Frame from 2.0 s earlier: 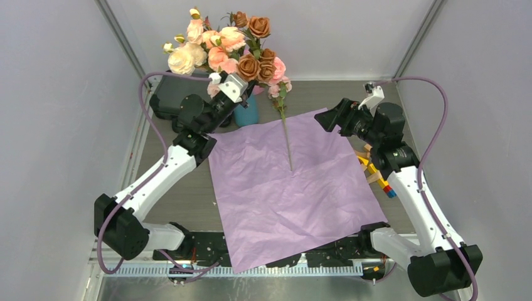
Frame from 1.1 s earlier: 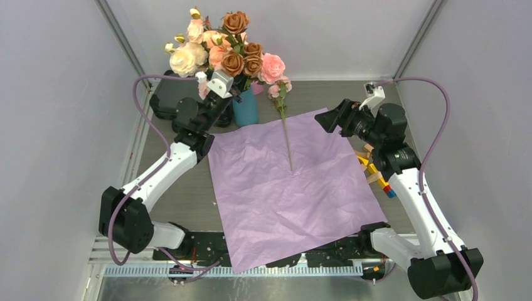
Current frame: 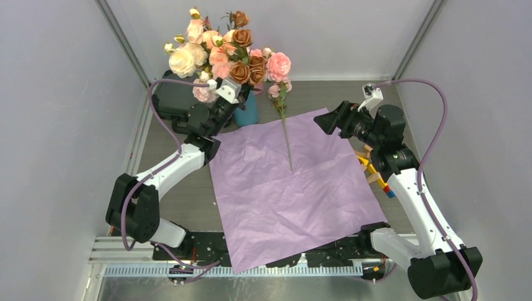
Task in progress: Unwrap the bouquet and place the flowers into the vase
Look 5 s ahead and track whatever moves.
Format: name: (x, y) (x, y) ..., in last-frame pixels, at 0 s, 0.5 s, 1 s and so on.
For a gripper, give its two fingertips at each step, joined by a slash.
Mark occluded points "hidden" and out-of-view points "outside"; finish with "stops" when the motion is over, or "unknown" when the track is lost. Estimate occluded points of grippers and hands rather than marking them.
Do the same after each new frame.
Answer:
brown rose stem: (246, 62) (245, 63) (243, 64) (243, 66) (244, 72) (245, 77) stops
robot's left gripper: (253, 75)/(253, 76) (251, 75)/(252, 76) (248, 74)/(249, 75) (248, 76)/(249, 77) (245, 85)/(251, 88) (240, 93)/(251, 99) (238, 101)/(253, 110) (235, 123)/(253, 133) (214, 144)/(235, 149) (197, 146)/(220, 148) (194, 146)/(218, 148)
robot's right gripper: (316, 118)/(331, 119) (316, 118)/(331, 119) (315, 119)/(330, 121) (315, 120)/(330, 121) (315, 120)/(330, 121) (316, 121)/(331, 122) (316, 123)/(331, 123) (320, 135)/(336, 136) (303, 154)/(319, 154) (289, 151)/(304, 150) (286, 143)/(298, 142)

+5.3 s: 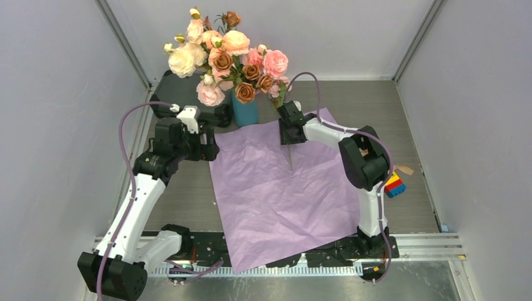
pink flower stem: (283, 110) (283, 109) (284, 108) (299, 101) (306, 68) (295, 51) (259, 59) (253, 65) (248, 71) (241, 77) (234, 83)
robot's left gripper: (195, 147)/(219, 149) (196, 147)/(219, 149) (196, 147)/(219, 149) (197, 148)/(220, 151) (222, 147)/(239, 150) (242, 114)/(254, 121) (246, 81)/(257, 86) (244, 77)/(254, 82) (241, 87)/(249, 97) (246, 84)/(253, 89) (244, 81)/(245, 81)
robot's right gripper: (285, 143)/(295, 141) (288, 140)/(290, 140) (289, 139)/(290, 139) (296, 134)/(297, 134) (305, 111)/(305, 112) (297, 109)/(297, 109) (279, 132)/(279, 132) (274, 141)/(274, 141) (275, 139)/(275, 139) (273, 146)/(273, 145) (274, 148)/(274, 147)

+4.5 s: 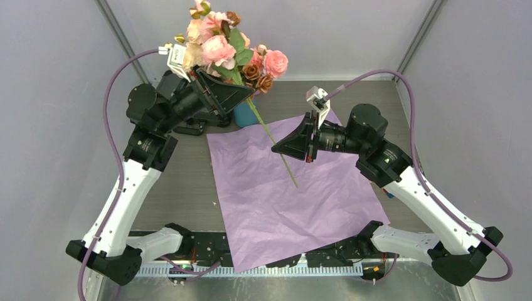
pink flower stem: (240, 77) (234, 83) (216, 90) (199, 87) (193, 77) (190, 74) (191, 73) (201, 74) (210, 78) (215, 81) (218, 83)
robot's left gripper: (246, 83)/(252, 87) (244, 81)/(244, 81) (233, 93)/(234, 94) (209, 97)/(210, 98) (208, 72)/(209, 73) (208, 66)/(210, 67) (210, 64)/(212, 65) (217, 66)/(219, 66) (225, 71)/(226, 71) (231, 79)/(233, 79) (233, 81)/(234, 81)
robot's right gripper: (273, 147)/(273, 147) (274, 147)/(274, 147) (276, 141)/(289, 126) (299, 120)/(321, 117) (320, 121)/(343, 123) (327, 119)/(350, 123) (330, 117)/(353, 122) stops

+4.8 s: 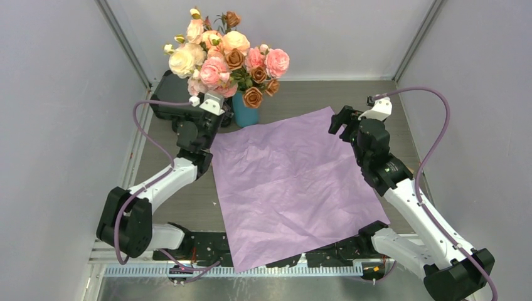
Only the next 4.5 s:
robot's left gripper: (232, 80)/(233, 81) (233, 81)/(235, 82) (225, 87)/(238, 92) (222, 92)/(238, 98) (231, 87)/(245, 93) (233, 85)/(250, 94) (227, 83)/(249, 95) (223, 92)/(248, 105) (211, 110)/(236, 122) (183, 133)/(210, 135)
robot's right gripper: (334, 116)/(357, 122) (334, 116)/(356, 122) (334, 116)/(357, 122) (335, 118)/(357, 123) (335, 118)/(358, 124) (336, 119)/(358, 124) (336, 119)/(358, 125) (335, 119)/(358, 125) (337, 124)/(361, 129) (348, 127)/(376, 133)

